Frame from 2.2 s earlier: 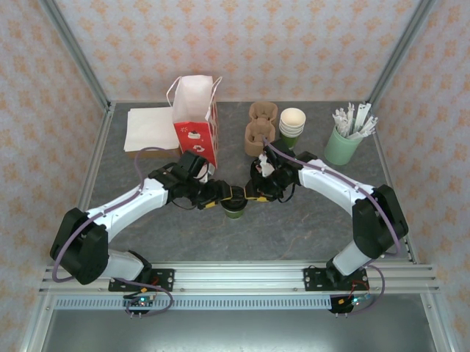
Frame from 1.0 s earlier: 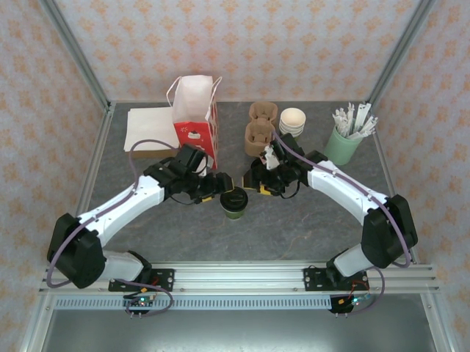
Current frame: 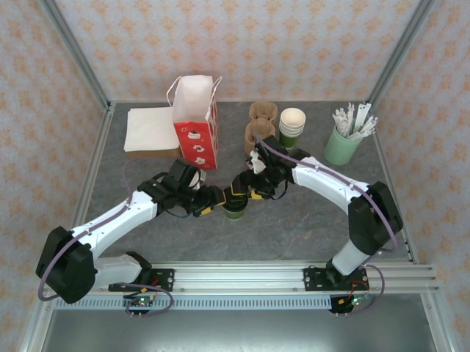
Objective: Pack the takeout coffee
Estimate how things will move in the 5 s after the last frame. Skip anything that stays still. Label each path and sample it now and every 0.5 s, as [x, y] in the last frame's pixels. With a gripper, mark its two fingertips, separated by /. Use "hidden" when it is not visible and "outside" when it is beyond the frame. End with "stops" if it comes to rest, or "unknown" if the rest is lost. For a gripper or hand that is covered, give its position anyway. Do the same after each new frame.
robot's right gripper: [234, 193]/[249, 197] [235, 195]/[248, 198] [235, 196]/[248, 199] [235, 196]/[248, 199] [235, 197]/[247, 199] [236, 197]/[248, 199] [236, 197]/[248, 199] [235, 195]/[248, 198] [235, 188]/[250, 191] [248, 172]/[265, 175] [250, 176]/[269, 179]

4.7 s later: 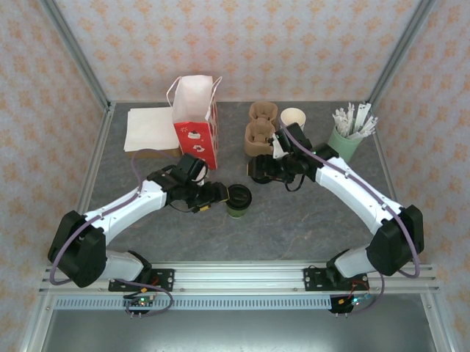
green coffee cup with black lid: [238, 200] [238, 200] [238, 200] [238, 200] [238, 200] [238, 200] [239, 200] [239, 200] [239, 200] [268, 199] [307, 189]
robot's left gripper: [211, 206]/[226, 199] [210, 205]/[227, 198] [208, 203]/[225, 195] [185, 187]/[206, 175] [162, 183]/[186, 171] stops
robot's right gripper: [251, 173]/[270, 176] [242, 183]/[261, 186] [236, 194]/[255, 196] [237, 184]/[260, 182] [227, 196]/[252, 184] [226, 202]/[251, 189] [226, 205]/[250, 191] [228, 205]/[249, 192] [229, 204]/[249, 192] [258, 199]/[280, 192] [296, 187]/[319, 185]

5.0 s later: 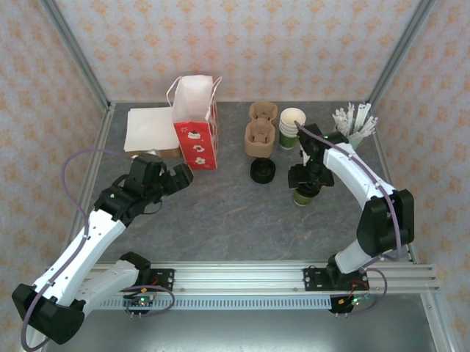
red paper bag: [196, 122] [196, 122] [196, 122] [196, 122] [196, 122] [196, 122] [196, 122] [196, 122] [196, 121] [193, 124] [196, 154]
robot's left gripper: [162, 184]/[187, 173] [163, 183]/[187, 172] [163, 183]/[188, 171] [164, 182]/[188, 171] [161, 178]/[187, 168] [150, 143]/[178, 133] [152, 114]/[179, 105] [164, 107]/[182, 103] [171, 106]/[175, 105] [169, 108]/[169, 108] [174, 142]/[175, 142]
robot's right gripper: [296, 187]/[319, 185] [298, 185]/[322, 185] [297, 187]/[323, 187] [297, 179]/[323, 179] [298, 168]/[326, 168] [310, 150]/[340, 153] [317, 152]/[347, 159] [318, 154]/[348, 161] [317, 156]/[347, 163] [317, 156]/[346, 163] [314, 156]/[343, 164]

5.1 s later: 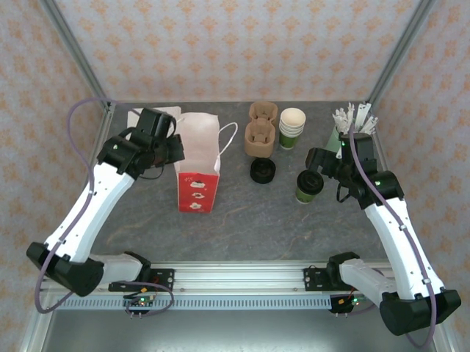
red paper bag: [198, 161] [206, 171] [210, 174] stops
robot's left gripper: [176, 149]/[176, 149] [187, 162]/[188, 162] [183, 165]/[194, 160] [175, 166]/[199, 158] [168, 148]/[196, 140] [139, 140]/[169, 132] [136, 143]/[167, 134] [142, 142]/[173, 134] [146, 141]/[178, 134] stops
robot's right gripper: [314, 156]/[342, 164] [310, 156]/[338, 164] [310, 156]/[338, 164] [309, 155]/[337, 163] [303, 150]/[328, 156] [278, 132]/[302, 126] [265, 122]/[279, 113] [257, 129]/[268, 117] [256, 128]/[266, 115] [257, 128]/[263, 120] [258, 126]/[262, 120]

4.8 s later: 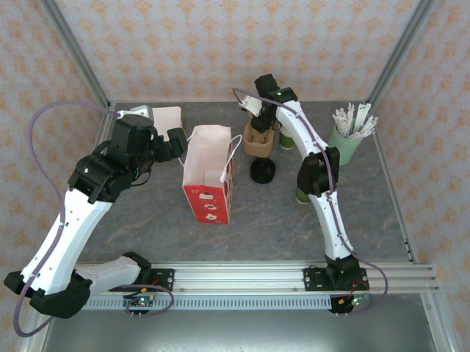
brown pulp cup carrier: [261, 125] [261, 125] [263, 124] [261, 123] [261, 125] [261, 126] [261, 126] [261, 123] [262, 115] [265, 101] [240, 113]
robot's left gripper: [147, 142]/[178, 135] [147, 142]/[178, 135] [147, 142]/[178, 135] [147, 142]/[179, 135] [148, 142]/[180, 135] [148, 142]/[180, 135] [148, 142]/[180, 135] [148, 142]/[180, 135] [148, 142]/[179, 135] [149, 143]/[176, 132] [166, 150]/[188, 142]
robot's right gripper: [258, 127]/[262, 120] [258, 126]/[262, 120] [261, 125]/[264, 120] [259, 124]/[263, 119] [259, 126]/[262, 120] [259, 129]/[263, 121] [259, 128]/[263, 121] [259, 124]/[263, 118] [258, 117]/[262, 111] [265, 94]/[271, 86] [237, 106]/[243, 98]

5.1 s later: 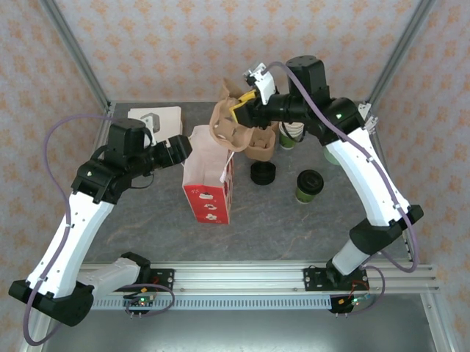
red paper bag: [209, 174] [209, 174] [210, 173] [211, 173] [212, 172] [214, 171] [217, 170] [218, 169] [219, 170] stops
brown pulp cup carrier: [234, 117] [213, 133] [212, 141] [211, 149] [212, 152] [214, 154] [215, 153] [216, 152] [219, 158] [221, 164] [220, 166]
robot's left gripper: [167, 151]/[188, 144] [176, 148]/[183, 146] [179, 147]/[182, 145] [178, 149]/[181, 148] [179, 149]/[181, 148] [180, 149]/[183, 148] [183, 150]/[185, 149] [182, 149]/[184, 148] [182, 147]/[184, 146] stops
robot's right gripper: [232, 111]/[237, 104] [213, 124]/[219, 120] [206, 126]/[211, 124] [209, 144]/[214, 142] [213, 146]/[218, 143] [215, 153]/[221, 149] [214, 147]/[220, 143] [217, 146]/[224, 142] [220, 156]/[225, 151] [219, 165]/[222, 158] [219, 169]/[223, 161]

